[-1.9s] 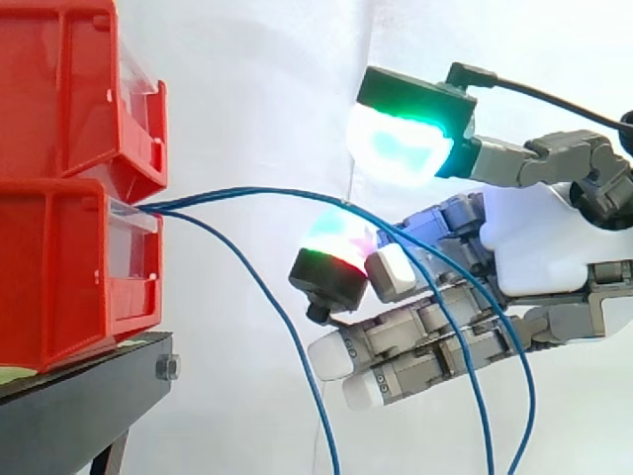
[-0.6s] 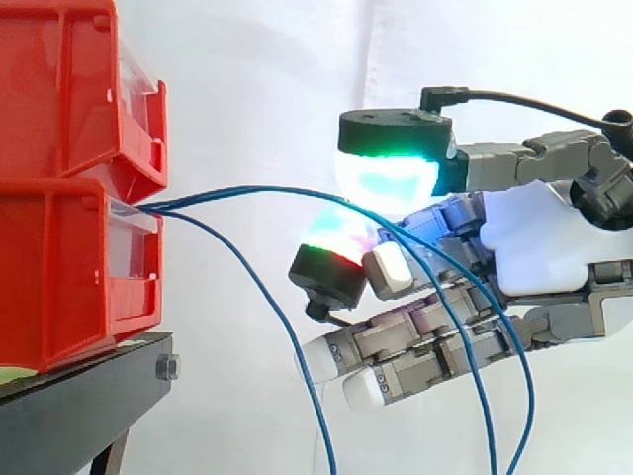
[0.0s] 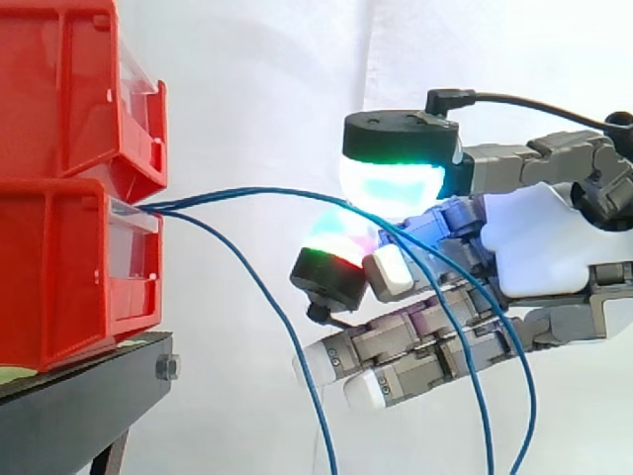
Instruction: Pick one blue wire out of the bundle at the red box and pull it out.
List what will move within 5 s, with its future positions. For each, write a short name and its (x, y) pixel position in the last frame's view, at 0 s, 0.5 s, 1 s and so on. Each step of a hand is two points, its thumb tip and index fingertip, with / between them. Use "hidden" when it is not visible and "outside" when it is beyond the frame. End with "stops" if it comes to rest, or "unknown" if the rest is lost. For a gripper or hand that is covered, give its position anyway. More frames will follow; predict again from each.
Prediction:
blue wire: (403, 234) (402, 235) (405, 233) (405, 232) (406, 229) (406, 226) (406, 224) (408, 222) (409, 222) (408, 230) (407, 228)
blue wire: (382, 225) (384, 228) (387, 228) (387, 227) (390, 225) (391, 222) (391, 220) (391, 220) (391, 220) (390, 227) (389, 237)
five-fingered robot hand: (367, 196)/(347, 216) (368, 199)/(347, 217) (375, 198)/(347, 215) (369, 189)/(348, 215) (363, 187)/(350, 212) (361, 187)/(351, 210) (359, 186)/(352, 208) (356, 185)/(352, 208) (357, 185)/(353, 208) (362, 198)/(357, 217) (376, 204)/(370, 220)

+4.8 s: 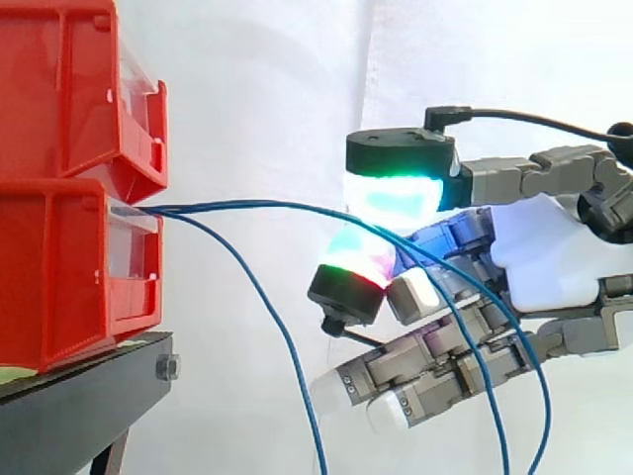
blue wire: (405, 241) (412, 208) (407, 198) (402, 199) stops
blue wire: (388, 237) (392, 235) (321, 269) (284, 298) stops
five-fingered robot hand: (369, 215)/(364, 232) (386, 189)/(380, 202) (390, 183)/(385, 195) stops

